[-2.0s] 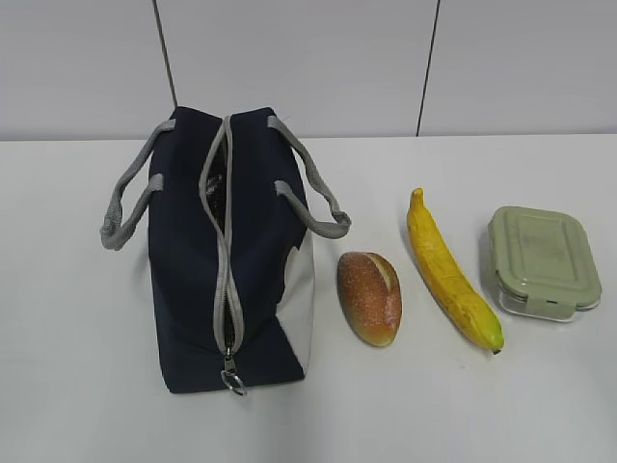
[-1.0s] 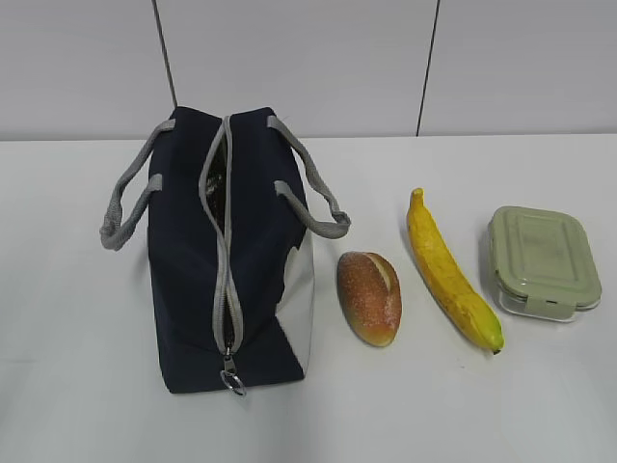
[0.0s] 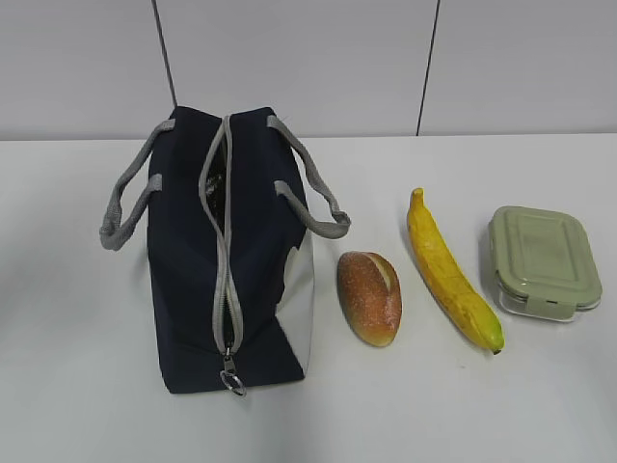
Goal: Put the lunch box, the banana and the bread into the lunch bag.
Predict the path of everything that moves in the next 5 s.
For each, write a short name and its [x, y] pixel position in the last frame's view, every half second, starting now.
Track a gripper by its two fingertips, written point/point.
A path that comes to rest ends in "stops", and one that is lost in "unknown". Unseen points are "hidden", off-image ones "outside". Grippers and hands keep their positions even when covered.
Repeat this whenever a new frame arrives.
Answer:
robot's left gripper: outside [70, 123]/[99, 112] [136, 141]/[174, 127] [150, 178]/[187, 166] [169, 169]/[169, 169] stops
robot's right gripper: outside outside outside outside outside outside outside outside outside [566, 229]/[608, 224] [568, 200]/[602, 209]

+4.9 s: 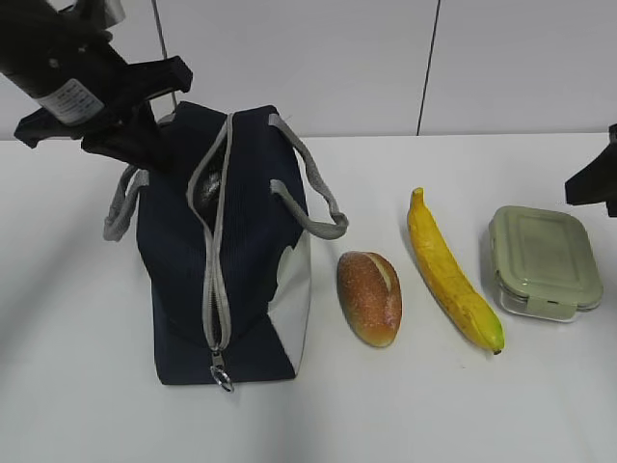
green-lidded lunch box: [544, 263] [544, 263] [544, 263] [544, 263] [544, 263] [544, 263] [543, 262] [541, 263] [533, 262] [517, 223] [481, 154]
robot's right gripper: [568, 196]/[603, 204] [580, 211]/[611, 225] [594, 252]/outside [596, 246]/outside [570, 239]/[609, 268] [553, 244]/[585, 273] [546, 240]/[574, 267] [545, 240]/[572, 268] [543, 251]/[568, 278] [538, 233]/[553, 254] [508, 147]/[516, 174]

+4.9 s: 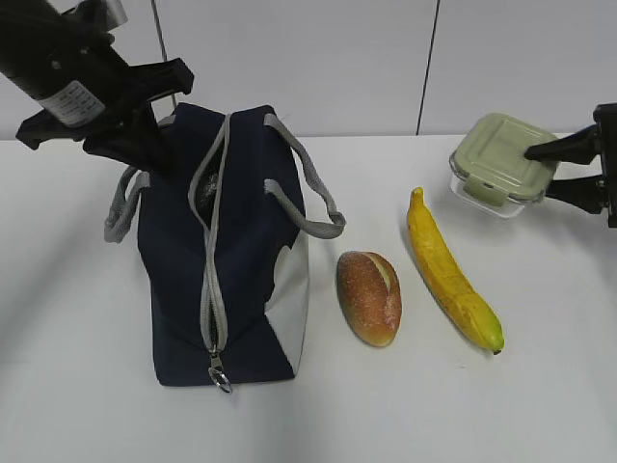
navy lunch bag: [224, 245] [233, 244] [241, 244] [249, 246] [250, 248] [250, 248] [247, 249] [244, 249] [241, 249] [238, 248] [236, 247]
green-lidded lunch box: [503, 165] [365, 96] [312, 124] [292, 187] [279, 211] [250, 234] [242, 241] [242, 249] [241, 257] [241, 263] [241, 265]
robot's left gripper: [171, 170]/[171, 170] [193, 165]/[193, 165] [197, 164]/[197, 164] [199, 163]/[199, 163] [199, 163]/[199, 163] [199, 163]/[199, 163] [199, 163]/[199, 163] [200, 163]/[200, 163] [199, 165]/[199, 165] [197, 168]/[197, 168] [190, 174]/[190, 174]
robot's right gripper: [523, 160]/[530, 187] [388, 49]/[399, 82] [309, 96]/[327, 128] [311, 162]/[337, 183] [294, 186]/[323, 206] [259, 213]/[288, 232] [253, 223]/[279, 243] [254, 234]/[281, 254] [243, 237]/[278, 261] [228, 219]/[266, 244] [258, 154]/[303, 173]

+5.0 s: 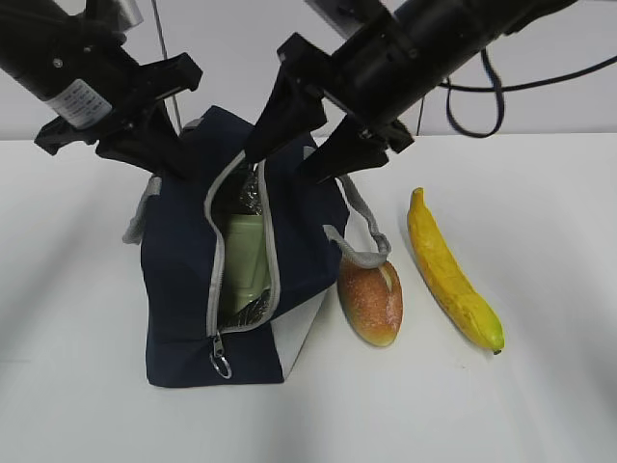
yellow banana: [450, 274] [450, 274] [450, 274] [450, 274] [450, 274] [447, 275] [435, 228] [405, 167] [316, 162] [248, 168] [260, 209]
robot's right gripper: [252, 159]/[295, 180] [395, 166]/[448, 162] [413, 249]/[462, 236] [419, 275]/[462, 257] [425, 273]/[469, 261] [422, 288]/[457, 278] [426, 277]/[453, 270] [371, 163]/[399, 165] [252, 106]/[279, 127] [226, 172]/[253, 190] [243, 214]/[269, 229]

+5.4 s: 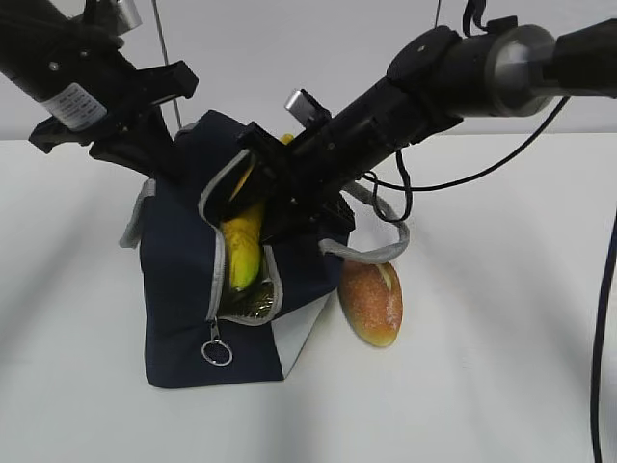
yellow banana: [247, 215] [235, 222] [229, 223] [229, 223] [229, 223] [228, 223] [228, 223] [227, 226] [225, 229] stops
brown bread roll: [370, 298] [371, 298] [371, 299] [370, 298] [370, 298] [369, 298] [370, 299] [395, 290] [424, 279] [396, 237] [330, 173]
robot's right gripper: [227, 218]/[251, 237] [209, 216]/[252, 248] [233, 202]/[280, 223] [305, 155]/[358, 162] [374, 272]/[428, 269] [388, 328]/[439, 318] [358, 311]/[409, 296] [343, 316]/[391, 304] [365, 300]/[402, 286] [461, 267]/[504, 249] [317, 149]/[356, 169]

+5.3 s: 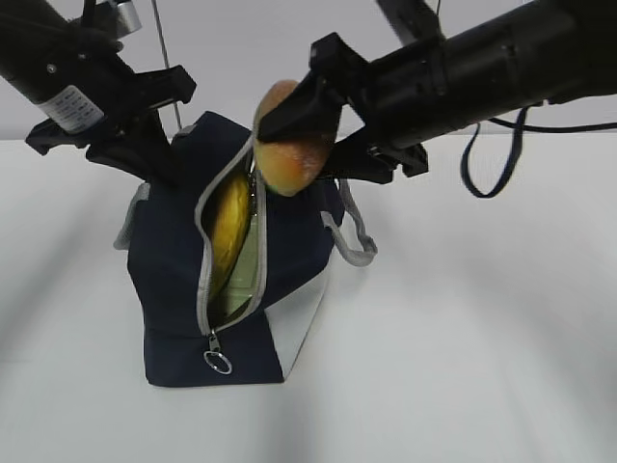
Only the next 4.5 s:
navy lunch bag: [228, 248] [231, 251] [233, 252] [229, 249] [228, 248] [228, 248] [230, 247] [246, 239] [316, 225] [345, 199]
yellow banana: [226, 231] [223, 233] [222, 234] hidden [227, 231] [226, 231] [227, 229] [245, 214] [311, 193] [337, 169]
brown bread roll: [293, 138] [256, 197] [241, 234] [247, 240] [267, 246] [267, 246] [267, 243] [272, 232] [334, 214] [357, 187]
robot's left gripper: [179, 182]/[179, 182] [179, 181]/[179, 181] [180, 181]/[180, 181] [179, 182]/[179, 182] [179, 182]/[179, 182] [180, 182]/[180, 182] [180, 182]/[180, 182] [212, 170]/[212, 170] [282, 147]/[282, 147] [311, 127]/[311, 127]
robot's right gripper: [269, 138]/[307, 167] [226, 196]/[263, 221] [220, 208]/[268, 241] [226, 177]/[272, 200] [283, 180]/[331, 183] [293, 182]/[341, 186] [304, 215]/[328, 218] [311, 193]/[312, 193] [364, 166]/[364, 166] [381, 133]/[381, 133]

